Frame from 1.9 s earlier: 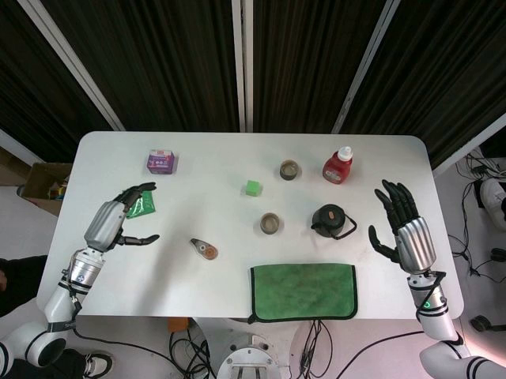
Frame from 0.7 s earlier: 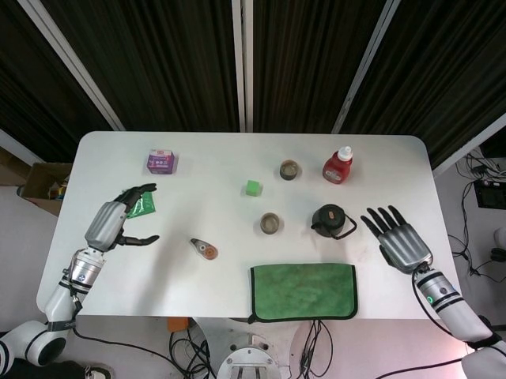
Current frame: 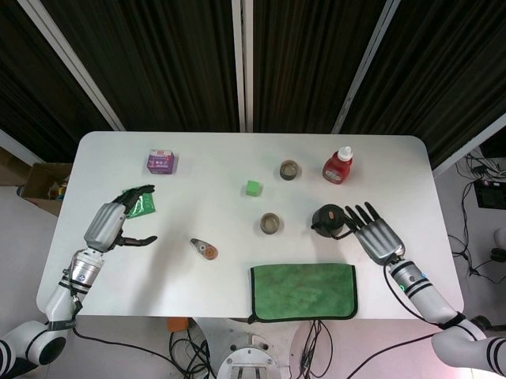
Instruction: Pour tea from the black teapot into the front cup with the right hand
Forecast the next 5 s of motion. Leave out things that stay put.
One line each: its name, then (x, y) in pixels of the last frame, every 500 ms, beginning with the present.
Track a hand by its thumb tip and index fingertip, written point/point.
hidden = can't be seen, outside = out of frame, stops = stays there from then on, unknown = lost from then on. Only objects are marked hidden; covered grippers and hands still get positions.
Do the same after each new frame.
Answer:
left hand: (157, 238)/(154, 189) (154, 236)/(151, 189) (151, 234)/(148, 186) (149, 233)/(145, 186) (146, 231)/(142, 186) (151, 235)/(147, 189) (150, 235)/(147, 188) (148, 232)/(144, 186) stops
right hand: (361, 238)/(342, 217) (345, 231)/(327, 209) (335, 222)/(316, 199) (330, 210)/(308, 185) (326, 205)/(304, 181) (342, 223)/(319, 195) (343, 231)/(324, 204) (341, 234)/(327, 210) (340, 235)/(326, 211) (337, 235)/(326, 213) (333, 232)/(327, 214)

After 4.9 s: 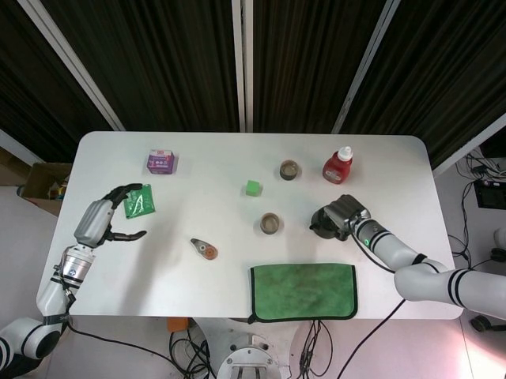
black teapot: (329, 222) (329, 224) (328, 227) (329, 225) (330, 224) (330, 221) (314, 210) (298, 208) (289, 208) (284, 205) (282, 205)
left hand: (145, 232)/(142, 187) (145, 232)/(141, 188) (144, 232)/(140, 188) (145, 233)/(141, 189) (146, 233)/(142, 189) (145, 233)/(141, 189) (141, 231)/(136, 187) (138, 231)/(131, 186) stops
right hand: (334, 233)/(327, 214) (331, 230)/(327, 213) (328, 226)/(326, 213) (326, 221)/(326, 209) (322, 216)/(326, 208) (315, 212)/(322, 207) (298, 206)/(305, 202) (281, 207)/(289, 201) (272, 207)/(278, 201) (268, 206)/(274, 201) (267, 207)/(272, 201)

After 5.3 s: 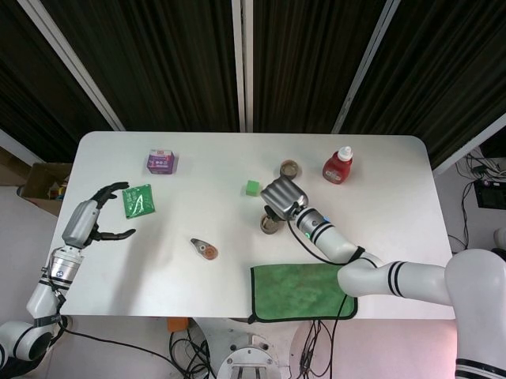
black teapot: (281, 205) (283, 205) (284, 205) (284, 204) (285, 203) (285, 203) (284, 202) (299, 204) (328, 211) (333, 216) (332, 217)
right hand: (266, 208)/(271, 201) (268, 207)/(273, 201) (270, 206)/(274, 200) (269, 206)/(274, 200) (270, 205)/(275, 199) (269, 204)/(275, 198) (270, 201)/(277, 194) (288, 199)/(296, 192) (320, 205)/(330, 196) (324, 211)/(331, 203) (321, 213)/(329, 205)

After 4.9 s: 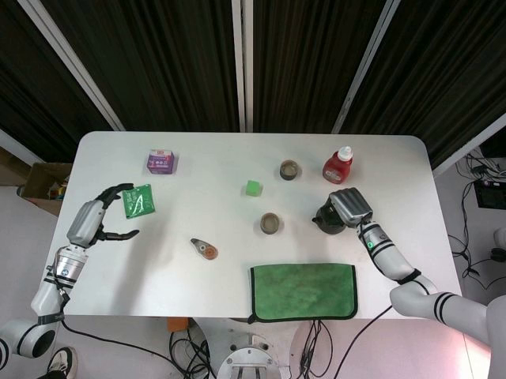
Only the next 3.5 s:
left hand: (139, 231)/(133, 187) (139, 231)/(134, 187) (139, 231)/(134, 187) (139, 231)/(134, 187) (140, 231)/(135, 187) (141, 231)/(136, 187) (140, 231)/(135, 187) (126, 227)/(119, 182)
right hand: (321, 212)/(329, 205) (322, 213)/(329, 205) (322, 213)/(329, 205) (322, 214)/(330, 204) (322, 216)/(330, 202) (319, 221)/(328, 200) (318, 222)/(322, 192) (333, 231)/(337, 183)

